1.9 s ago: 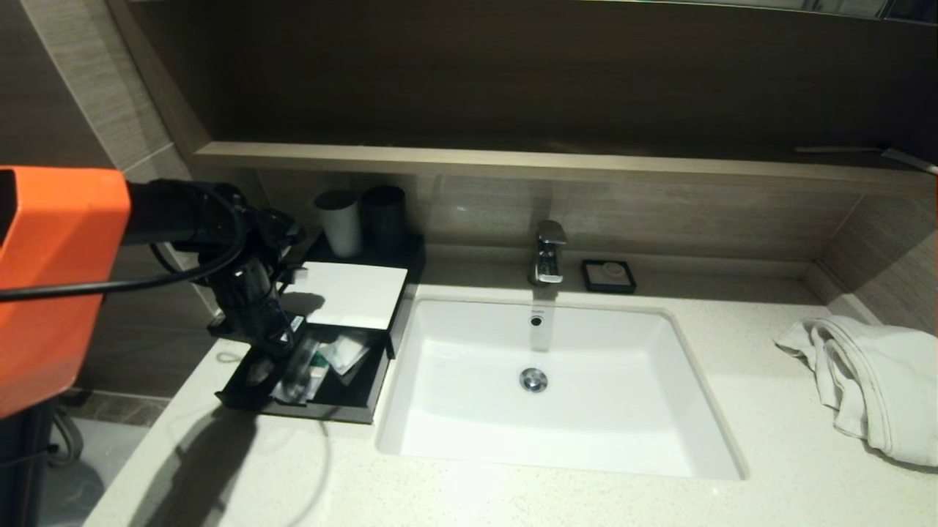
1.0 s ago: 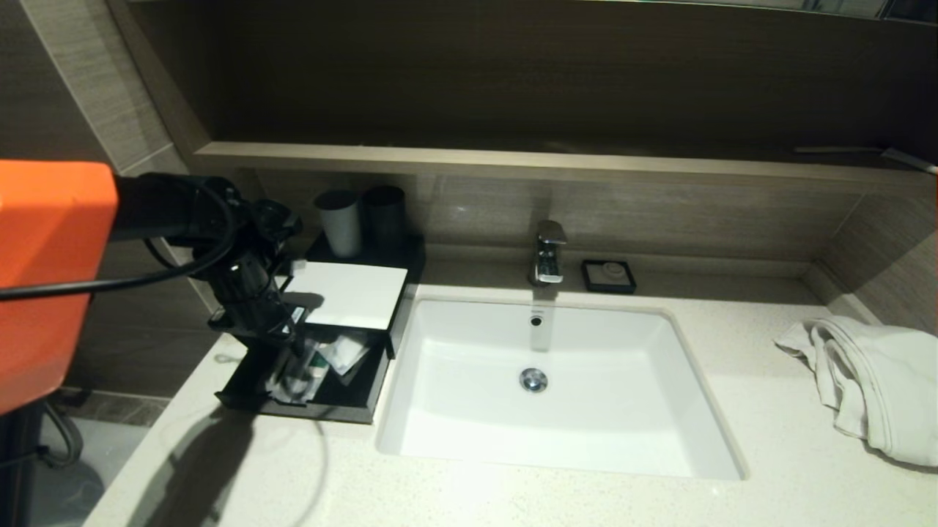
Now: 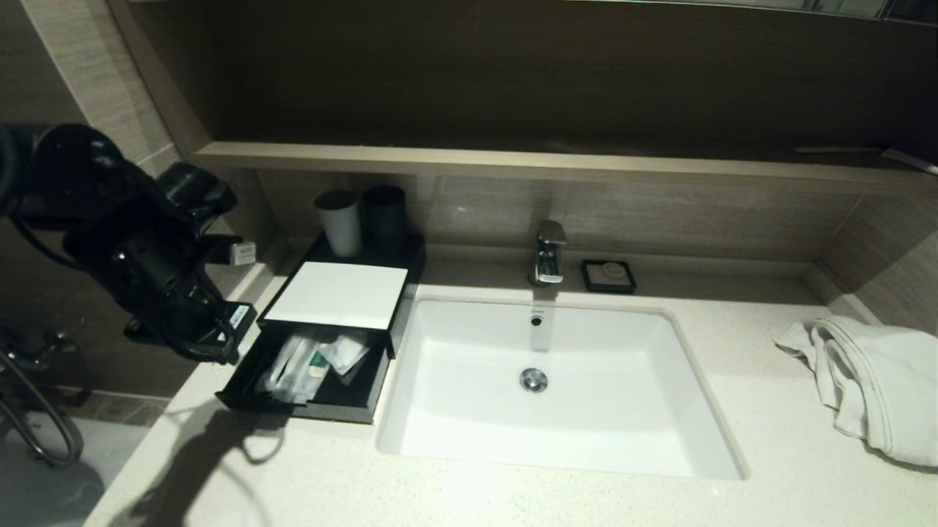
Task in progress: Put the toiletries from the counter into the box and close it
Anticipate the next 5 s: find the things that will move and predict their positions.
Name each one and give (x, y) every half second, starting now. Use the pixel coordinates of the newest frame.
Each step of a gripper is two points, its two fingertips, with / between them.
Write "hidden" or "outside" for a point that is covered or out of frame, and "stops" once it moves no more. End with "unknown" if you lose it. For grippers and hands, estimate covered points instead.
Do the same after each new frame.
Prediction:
black box drawer: (309, 372) (309, 372) (309, 372) (309, 372) (309, 372) (309, 372) (309, 372) (313, 363) (317, 354) (321, 345) (324, 335)
long clear toiletry packet: (292, 367) (292, 367) (292, 367) (292, 367) (292, 367) (292, 367) (292, 367) (296, 359) (300, 351) (305, 343) (309, 334)
robot's left gripper: (222, 361)/(233, 363) (210, 411)/(212, 411) (213, 424)/(215, 424) (220, 422)/(223, 423) (231, 415)/(233, 415) (235, 418)/(236, 419) (241, 415)/(243, 415) (253, 403)/(255, 403) (263, 389)/(265, 389) (271, 378)/(273, 378) (277, 368)/(278, 368)

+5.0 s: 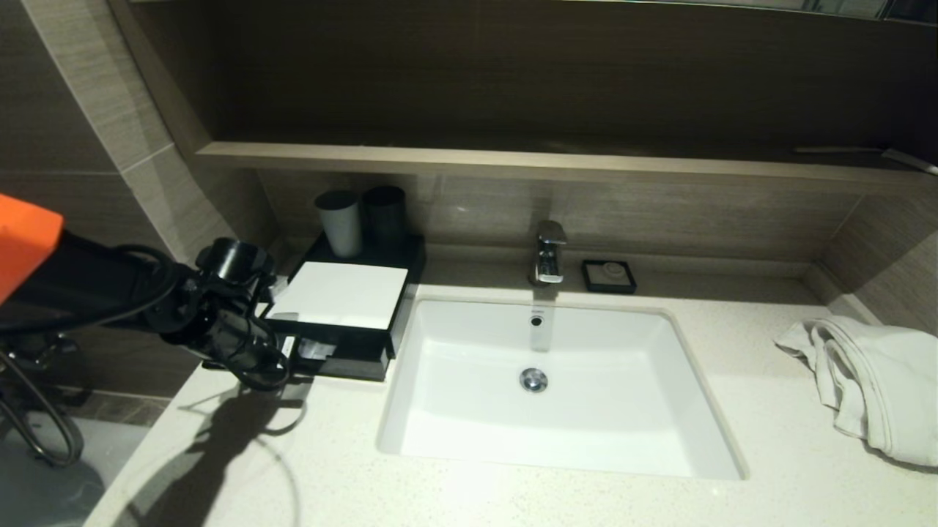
black box drawer: (324, 335) (327, 328) (330, 321) stops
robot's left gripper: (277, 368)/(278, 368) (280, 358)/(282, 358) (284, 351)/(285, 351) (287, 344)/(289, 344) (288, 339)/(290, 339) (270, 367)/(272, 367) (241, 371)/(243, 371) (217, 346)/(219, 346) (186, 352)/(188, 352) (136, 376)/(139, 376) (101, 427)/(104, 428)

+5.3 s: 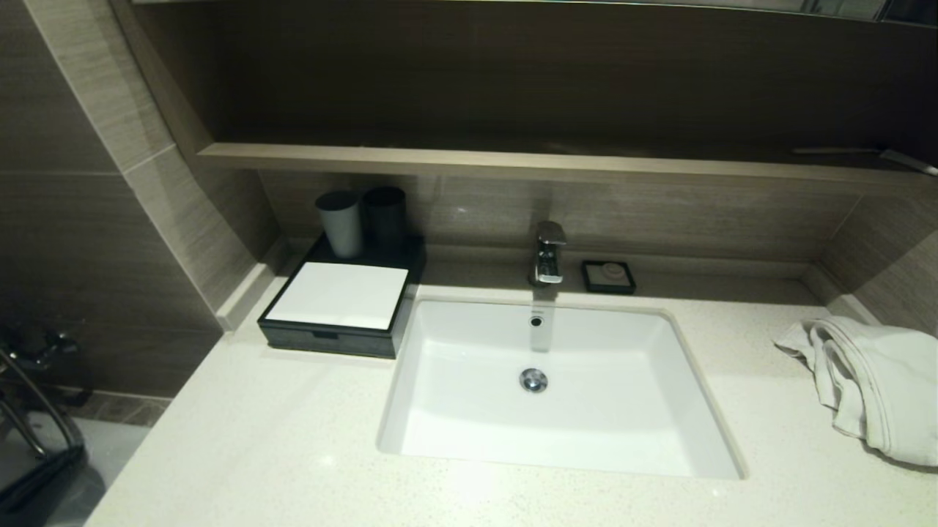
robot's left gripper: (79, 452)/(83, 453) (62, 491)/(65, 492) (52, 519)/(55, 520) (52, 520)/(55, 521) outside outside outside outside stops

